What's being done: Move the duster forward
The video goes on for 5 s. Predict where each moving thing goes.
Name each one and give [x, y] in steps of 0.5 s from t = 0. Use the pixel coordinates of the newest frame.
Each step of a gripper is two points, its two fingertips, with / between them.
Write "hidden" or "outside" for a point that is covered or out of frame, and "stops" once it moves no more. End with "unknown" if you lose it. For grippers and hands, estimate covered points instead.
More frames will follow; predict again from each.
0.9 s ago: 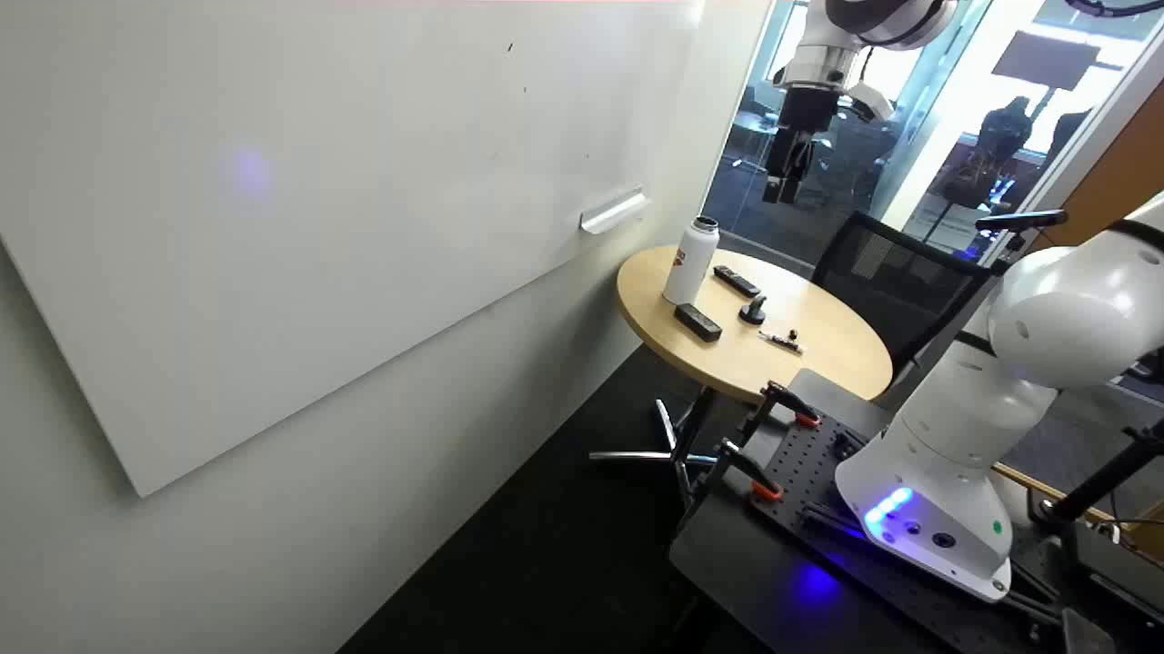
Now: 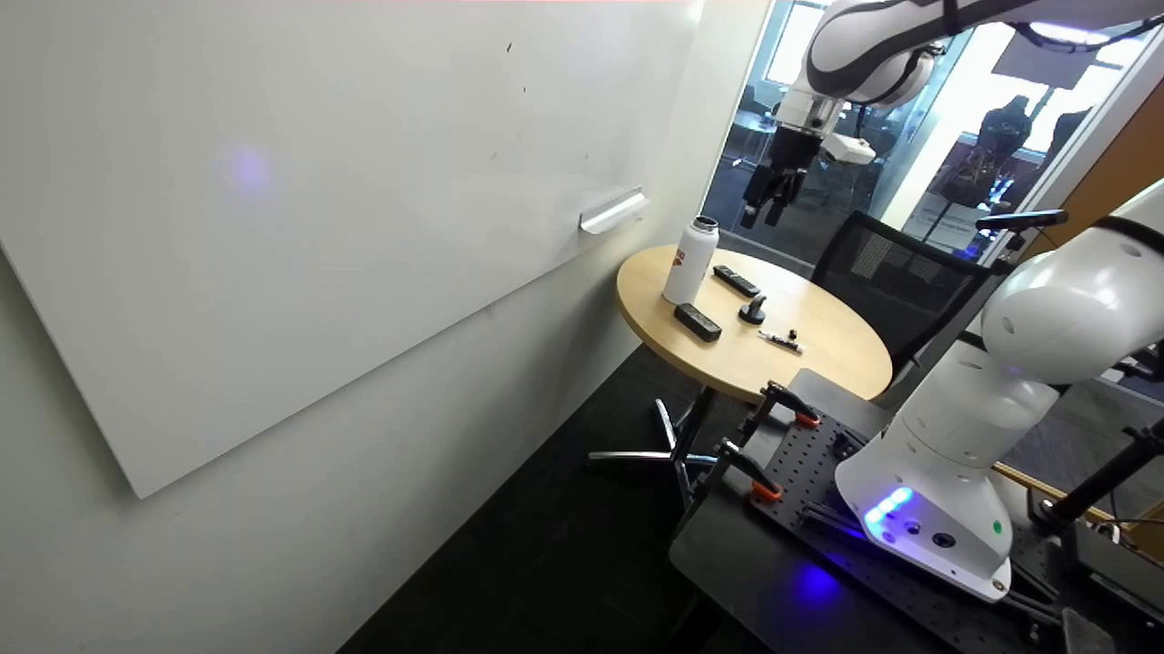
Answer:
black duster: [698, 322] [698, 322] [698, 322] [698, 322] [698, 322] [698, 322] [698, 322] [702, 322] [717, 322] [747, 325] [798, 338]
gripper: [767, 224]/[746, 226] [759, 268]/[732, 276] [757, 280]/[730, 288] [746, 287]/[719, 295] [734, 299]/[707, 306] [721, 303]/[697, 312] [712, 309]/[690, 317] [705, 317]/[692, 322] [720, 315]/[710, 323] [748, 317]/[742, 328] [801, 330]/[793, 340]

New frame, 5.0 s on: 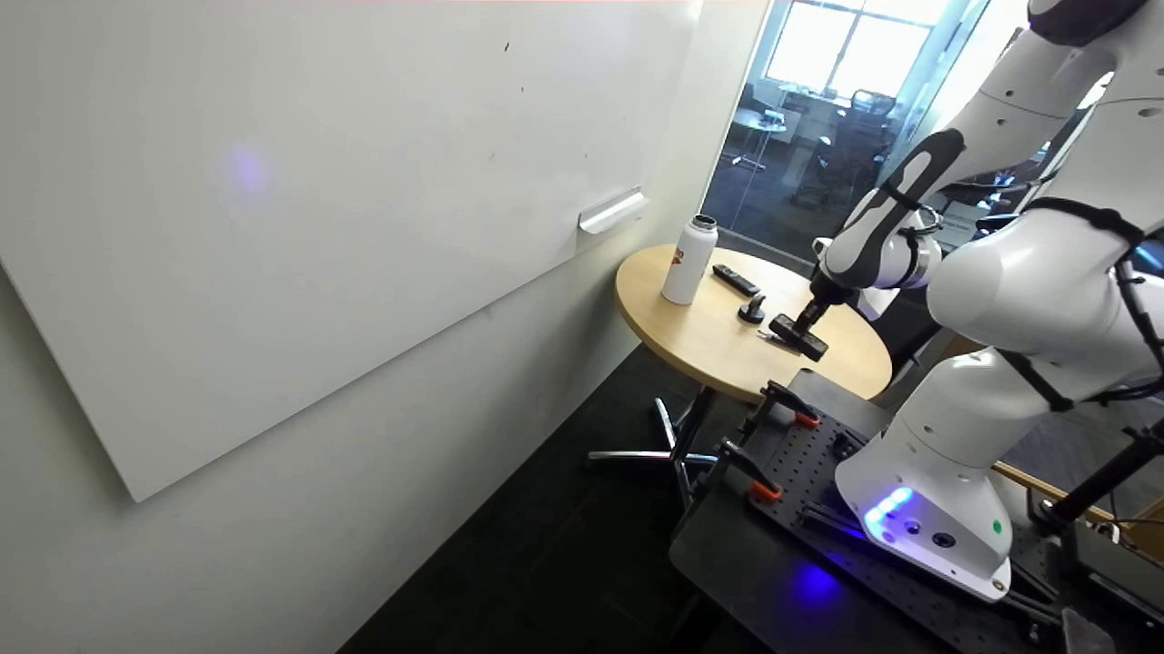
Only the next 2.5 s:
black duster: [798, 338] [807, 326] [787, 335] [787, 346] [777, 358] [777, 358]
gripper: [801, 330]/[793, 340] [815, 320]/[803, 328] [791, 326]/[779, 335] [796, 337]/[784, 349] [798, 327]/[779, 346] [800, 306]/[779, 323]

